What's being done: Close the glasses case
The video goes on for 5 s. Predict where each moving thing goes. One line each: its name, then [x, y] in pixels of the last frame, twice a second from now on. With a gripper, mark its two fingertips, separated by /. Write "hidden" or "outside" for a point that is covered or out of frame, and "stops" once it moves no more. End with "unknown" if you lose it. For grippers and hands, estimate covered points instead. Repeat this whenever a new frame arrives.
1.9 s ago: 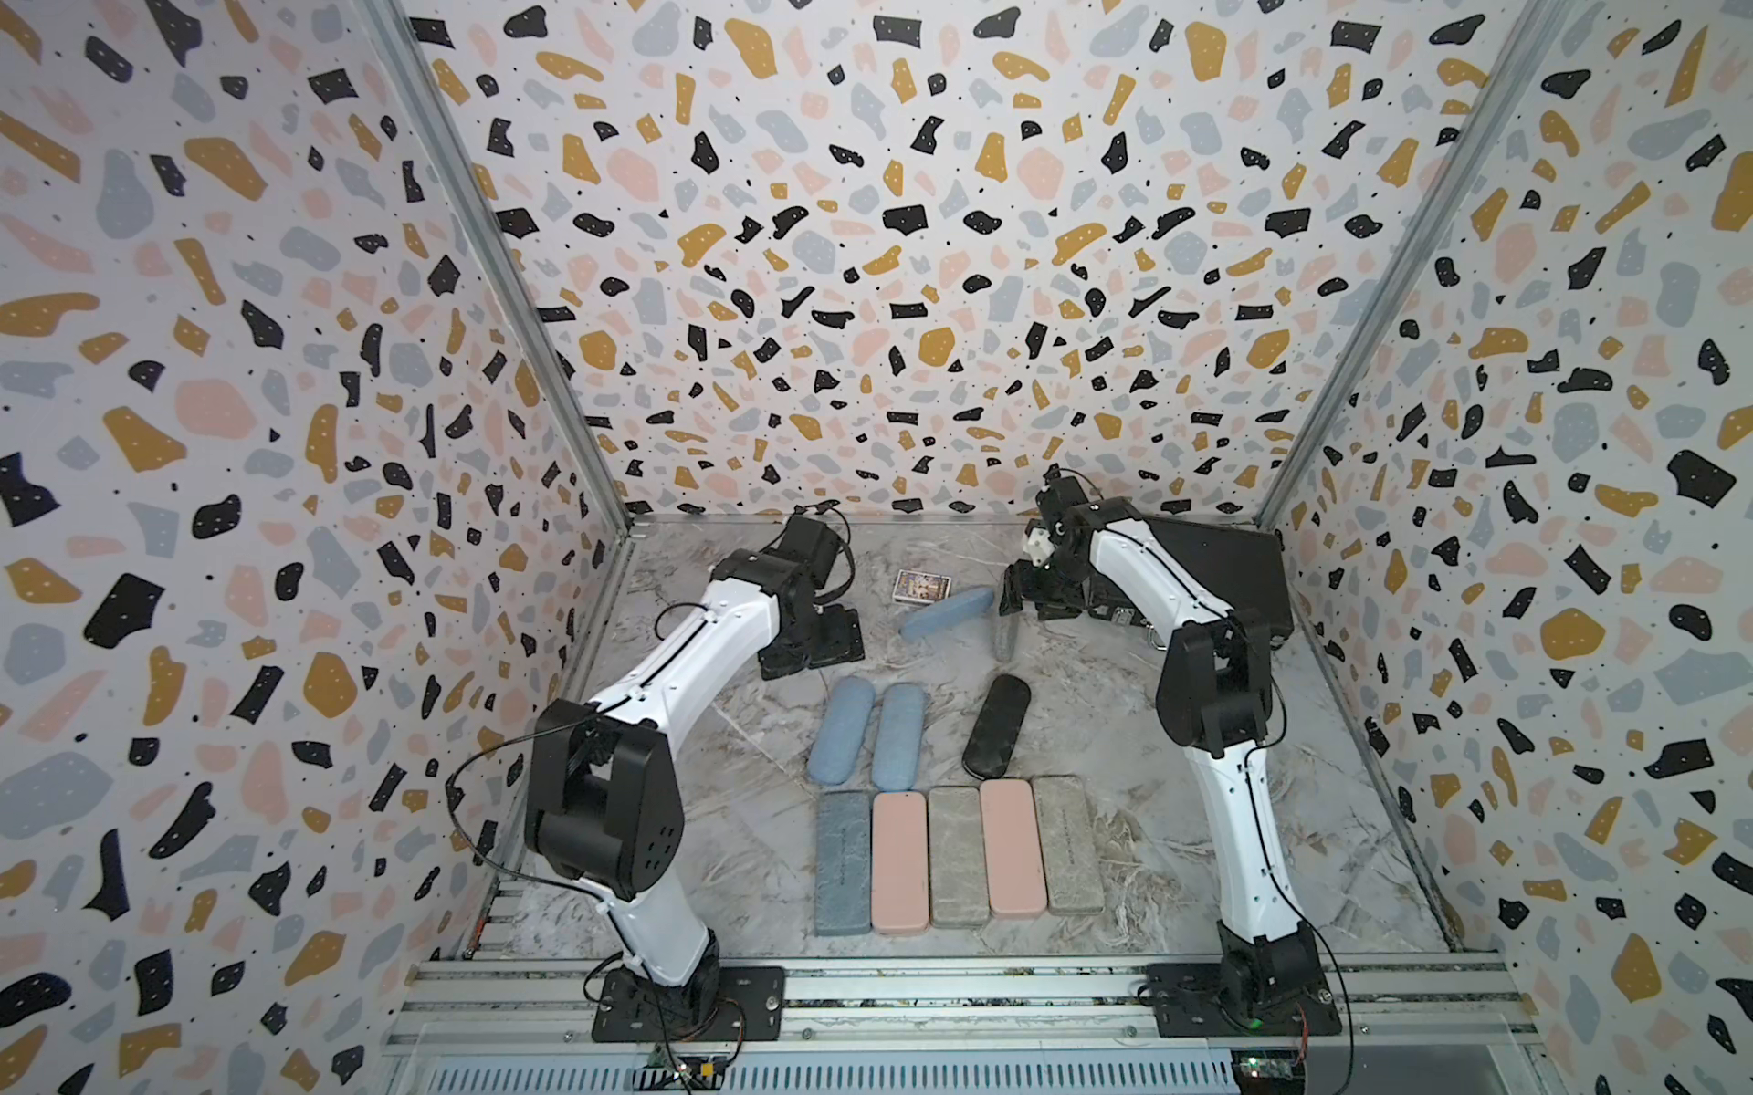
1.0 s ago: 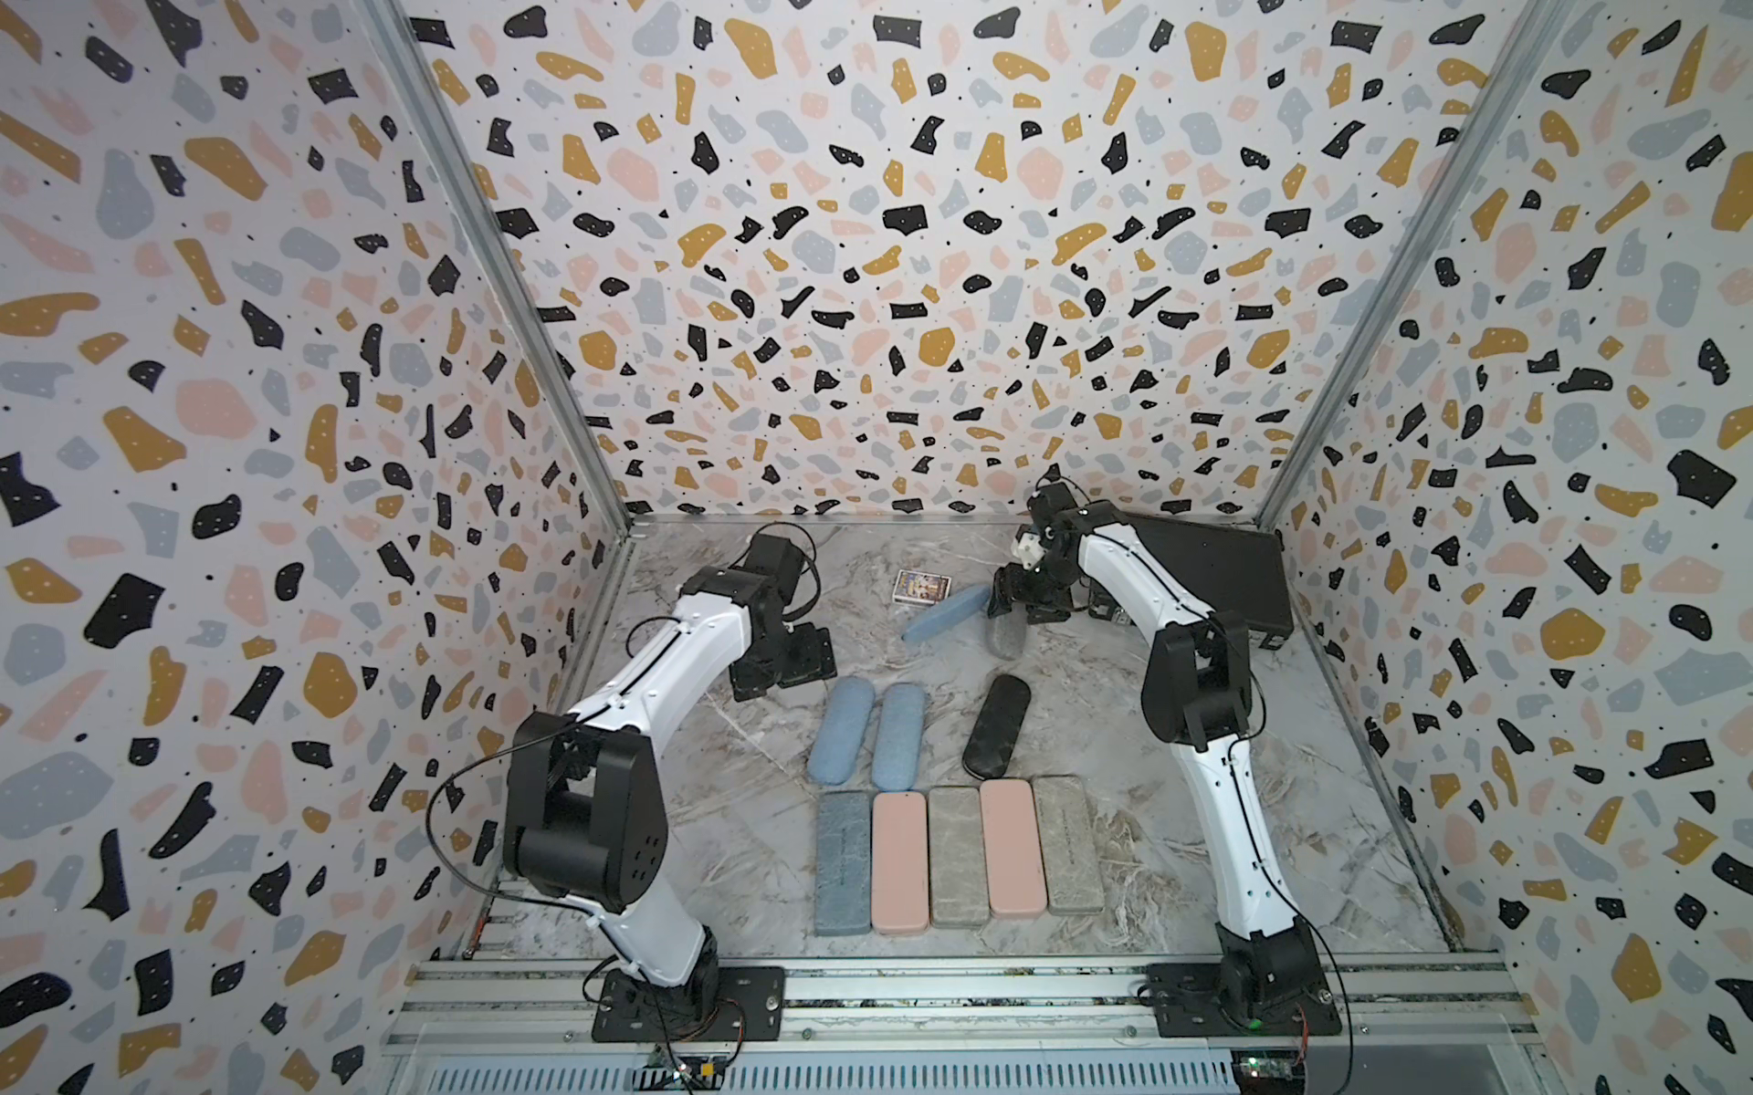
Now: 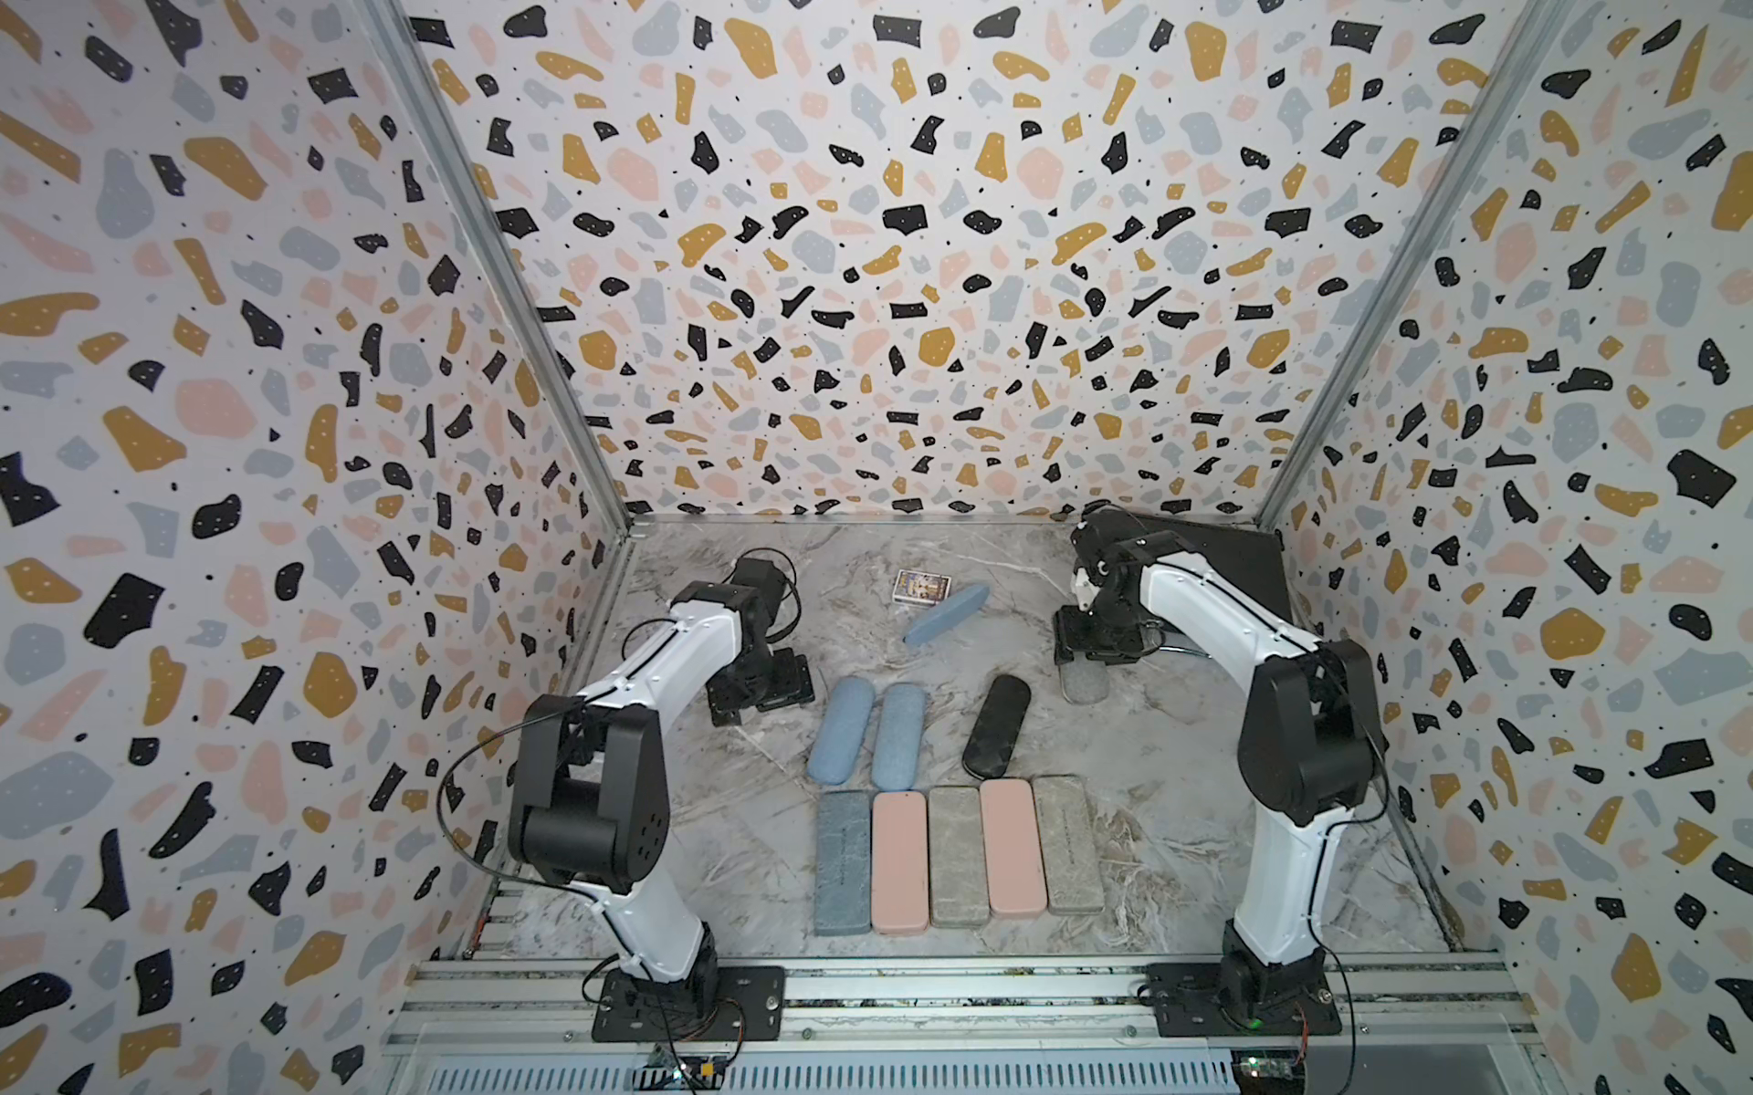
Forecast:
black oval glasses case: [997, 725] [997, 725] [991, 725] [973, 727] [955, 726] stops
gray oval glasses case: [1079, 660] [1062, 696] [1041, 716] [1019, 722] [1003, 723] stops
robot's left gripper: [743, 721]/[802, 705] [756, 738]/[791, 728] [775, 751]/[793, 745] [787, 753]/[805, 747] [806, 759]/[825, 754] [812, 759]/[831, 755] [793, 748]/[834, 741] [845, 604]/[907, 609] [917, 611]/[967, 639] [926, 627]/[952, 644] [942, 629]/[956, 637]
robot's right gripper: [1058, 662]/[1098, 663] [1047, 709]/[1087, 712] [1016, 712]/[1056, 715] [999, 727]/[1038, 728] [978, 731]/[1018, 732] [975, 733]/[1017, 734] [984, 728]/[1033, 729] [1035, 656]/[1087, 665] [1079, 686]/[1131, 696] stops

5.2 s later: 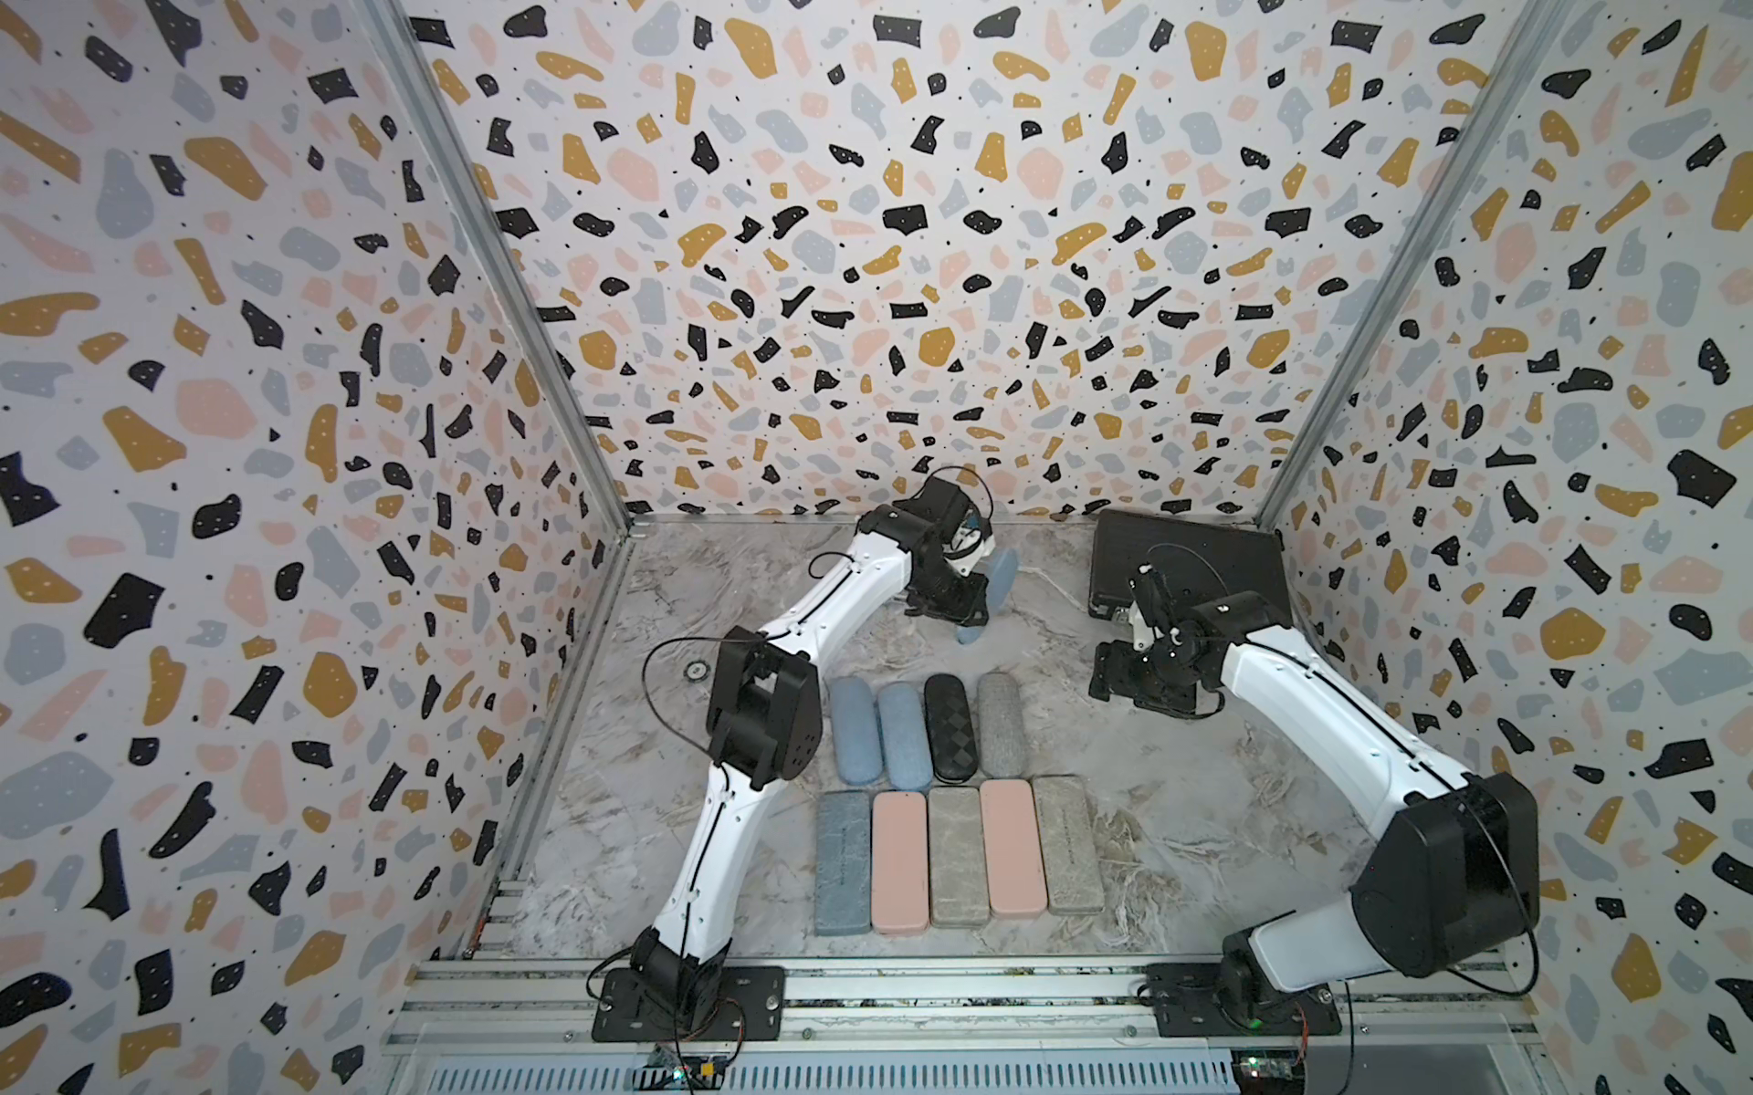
light blue oval glasses case: [986, 594] [1098, 668] [1102, 714] [1099, 725] [1098, 728] [1098, 728] [1098, 728] [1098, 728] [1078, 717] [1055, 710] [1038, 723]
robot's left gripper: [975, 618]/[990, 622] [1086, 696]/[1103, 692] [1095, 737]/[1113, 734] [1090, 747]/[1117, 742] [1075, 748]/[1114, 743] [968, 626]/[1012, 616] [805, 687]/[847, 664] [769, 711]/[808, 685] [761, 731]/[801, 706] [758, 742]/[798, 717] [765, 748]/[804, 724]
robot's right gripper: [1094, 690]/[1147, 702] [1143, 695]/[1202, 707] [1167, 716]/[1232, 727] [1168, 720]/[1233, 732] [1156, 726]/[1220, 737] [1117, 737]/[1175, 741] [1090, 725]/[1144, 728] [1080, 734]/[1131, 736] [1070, 717]/[1106, 719] [1037, 712]/[1071, 712] [1022, 729]/[1058, 729]

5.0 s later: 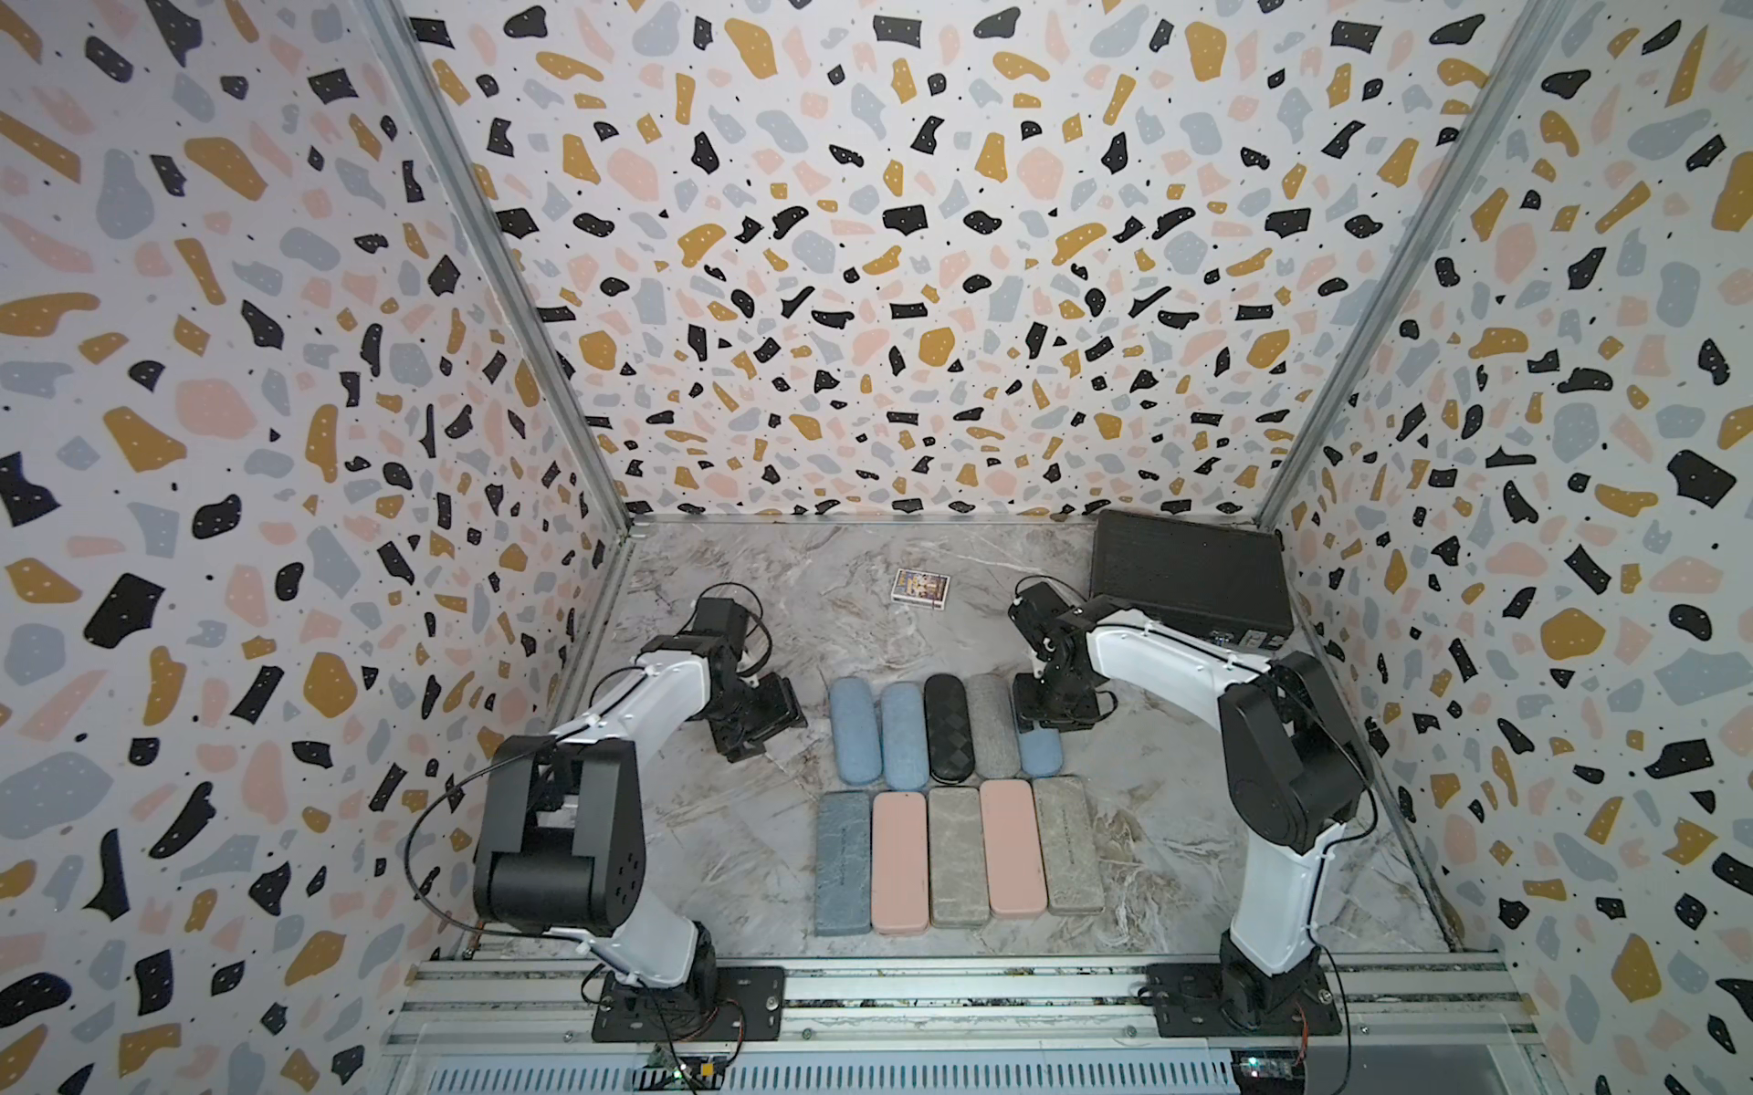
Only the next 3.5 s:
robot's left gripper: [765, 748]/[804, 724] [770, 727]/[809, 704] [746, 710]/[798, 683] [695, 694]/[763, 665] [659, 702]/[731, 684] [668, 691]/[736, 682] [678, 713]/[747, 705] [680, 700]/[749, 693]
robot's right gripper: [1022, 729]/[1058, 729] [1034, 712]/[1082, 712] [1084, 668]/[1142, 671] [1167, 689]/[1236, 699] [1182, 716]/[1264, 725] [1183, 688]/[1260, 698] [1192, 690]/[1267, 703] [1186, 679]/[1257, 689]

